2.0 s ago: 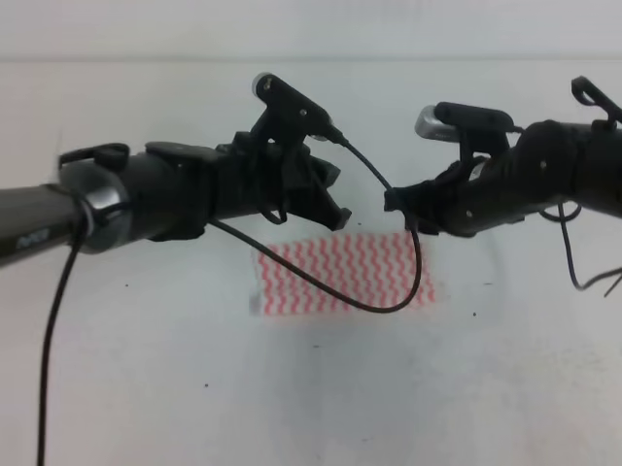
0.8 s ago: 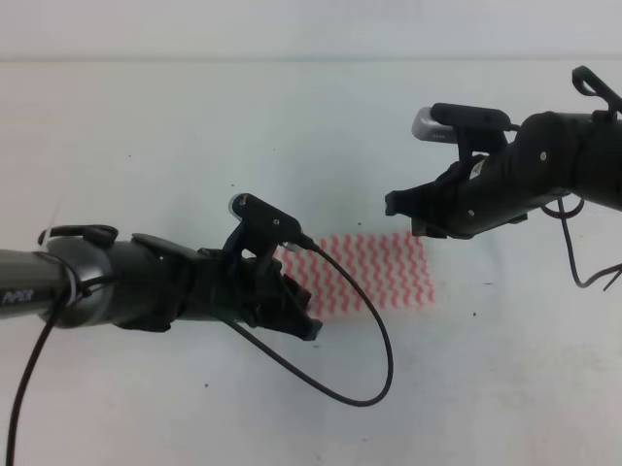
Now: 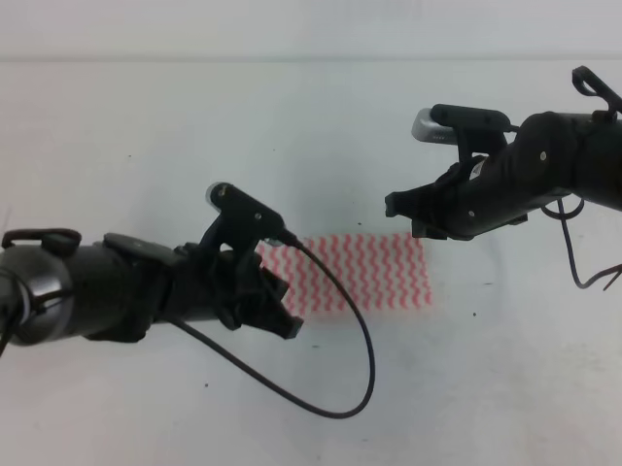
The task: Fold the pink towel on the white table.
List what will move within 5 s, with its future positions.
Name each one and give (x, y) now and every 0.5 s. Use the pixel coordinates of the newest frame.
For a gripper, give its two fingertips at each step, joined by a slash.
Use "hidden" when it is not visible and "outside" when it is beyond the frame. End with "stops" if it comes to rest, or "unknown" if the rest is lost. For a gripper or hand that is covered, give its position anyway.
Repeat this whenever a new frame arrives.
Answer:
robot's left gripper: (287, 286)/(287, 286) (273, 298)/(273, 298) (289, 276)/(289, 276) (321, 297)/(321, 297) (342, 272)/(342, 272) (351, 295)/(351, 295) (379, 263)/(379, 263) (416, 294)/(416, 294) (426, 295)/(426, 295) (378, 242)/(378, 243) (313, 262)/(313, 262)
robot's right gripper: (415, 230)/(415, 230) (415, 233)/(416, 233) (418, 232)/(418, 232) (424, 229)/(424, 229) (425, 229)/(425, 229) (426, 228)/(426, 228) (427, 226)/(427, 226) (437, 221)/(437, 221) (438, 221)/(438, 221) (438, 228)/(439, 228) (424, 242)/(455, 246)

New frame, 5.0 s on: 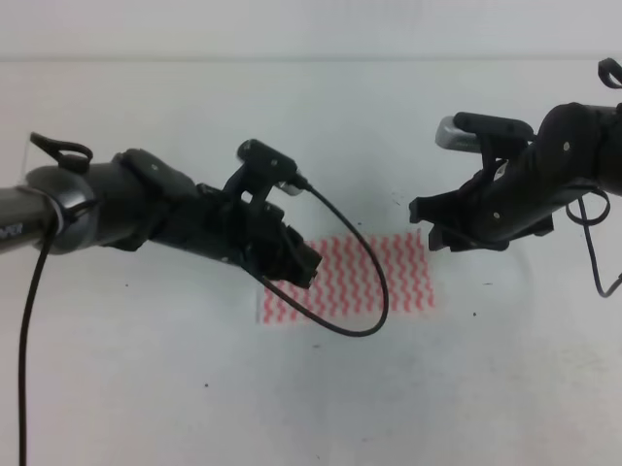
robot's left gripper: (313, 262)/(313, 262) (293, 277)/(293, 277) (284, 274)/(284, 274) (284, 275)/(284, 275) (285, 277)/(285, 277) (285, 277)/(285, 277) (285, 278)/(285, 278) (284, 287)/(284, 287) (286, 292)/(286, 292) (285, 295)/(285, 295) (286, 285)/(286, 285)
robot's right gripper: (424, 242)/(455, 246) (408, 248)/(449, 254) (400, 261)/(440, 266) (398, 273)/(437, 278) (398, 277)/(432, 282) (409, 282)/(427, 284) (420, 284)/(422, 284) (421, 285)/(422, 285) (414, 270)/(415, 271) (384, 242)/(384, 242) (366, 238)/(366, 238)

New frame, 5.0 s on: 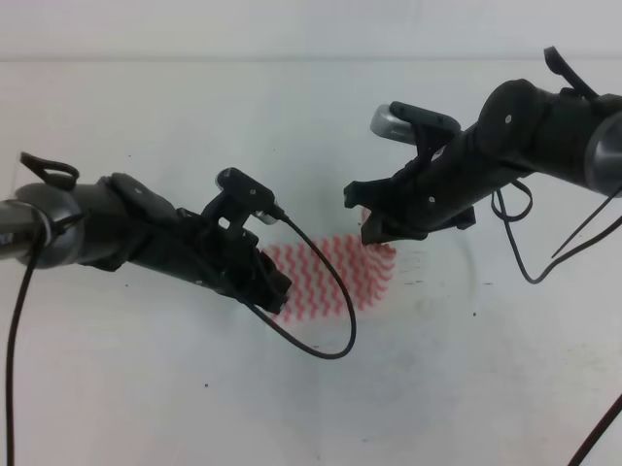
pink zigzag towel: (334, 275) (333, 276) (333, 276) (333, 275) (329, 275) (325, 276) (321, 276) (318, 278) stops
robot's left gripper: (286, 285)/(286, 285) (279, 286)/(279, 286) (277, 287)/(277, 287) (279, 271)/(279, 271) (281, 292)/(281, 292) (281, 292)/(281, 292) (280, 294)/(281, 294) (281, 294)/(281, 294) (281, 290)/(281, 290) (274, 289)/(274, 289) (283, 285)/(283, 285)
robot's right gripper: (366, 238)/(366, 238) (365, 236)/(366, 236) (365, 237)/(365, 237) (365, 237)/(365, 237) (360, 238)/(361, 238) (336, 237)/(336, 237) (323, 242)/(324, 242) (313, 250)/(314, 250) (311, 257)/(311, 257) stops

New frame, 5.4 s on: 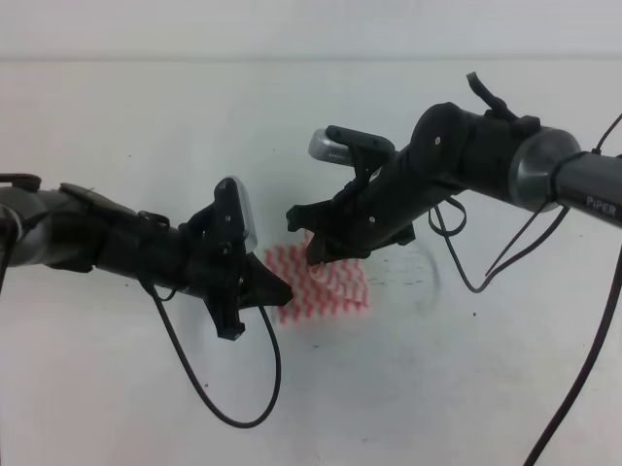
robot's left gripper: (287, 292)/(288, 292) (287, 297)/(287, 297) (287, 297)/(287, 297) (280, 290)/(280, 290) (259, 273)/(259, 273) stops
robot's right gripper: (310, 257)/(310, 257) (297, 254)/(297, 254) (296, 255)/(296, 255) (297, 260)/(297, 260) (297, 262)/(297, 262) (296, 264)/(297, 264) (293, 265)/(293, 265) (290, 264)/(290, 264) stops

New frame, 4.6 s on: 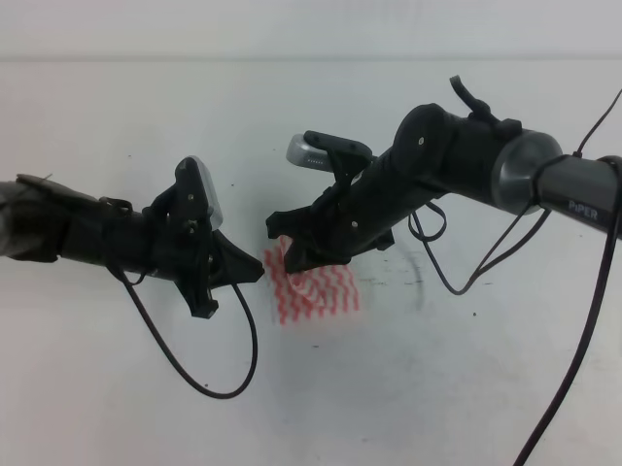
robot's left gripper: (258, 270)/(258, 270) (258, 269)/(258, 270) (258, 269)/(258, 269) (243, 237)/(244, 237) (252, 249)/(272, 252) (239, 270)/(278, 260) (240, 284)/(276, 277) (249, 282)/(267, 281) (245, 280)/(275, 278) (243, 280)/(283, 278) (253, 277)/(285, 279)
robot's right gripper: (288, 264)/(288, 264) (284, 266)/(289, 266) (269, 261)/(301, 265) (291, 251)/(325, 254) (308, 254)/(338, 255) (332, 245)/(359, 246) (334, 243)/(360, 244) (335, 243)/(359, 244) stops

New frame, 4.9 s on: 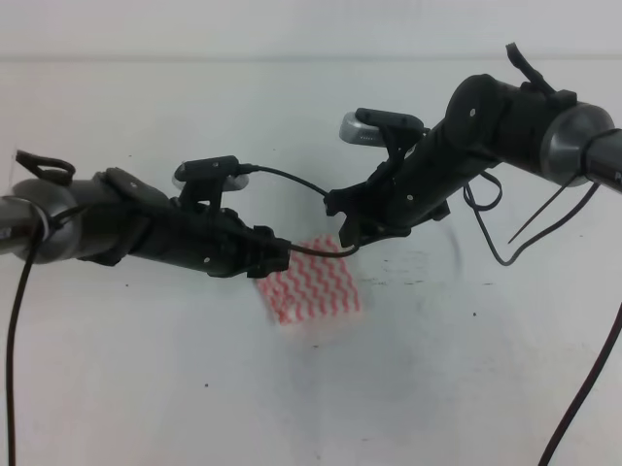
robot's left gripper: (252, 278)/(286, 280) (258, 278)/(272, 280) (263, 275)/(264, 275) (268, 260)/(268, 260) (276, 253)/(276, 253) (277, 249)/(278, 249) (285, 236)/(286, 236) (279, 237)/(294, 244) (260, 205)/(299, 217) (302, 228)/(304, 229) (299, 234)/(299, 234)
robot's right gripper: (339, 242)/(354, 242) (339, 242)/(354, 242) (339, 242)/(354, 243) (339, 242)/(354, 243) (339, 242)/(355, 243) (339, 242)/(355, 242) (339, 242)/(355, 242) (340, 243)/(355, 243) (344, 242)/(359, 243) (354, 238)/(357, 238) (356, 239)/(357, 239)

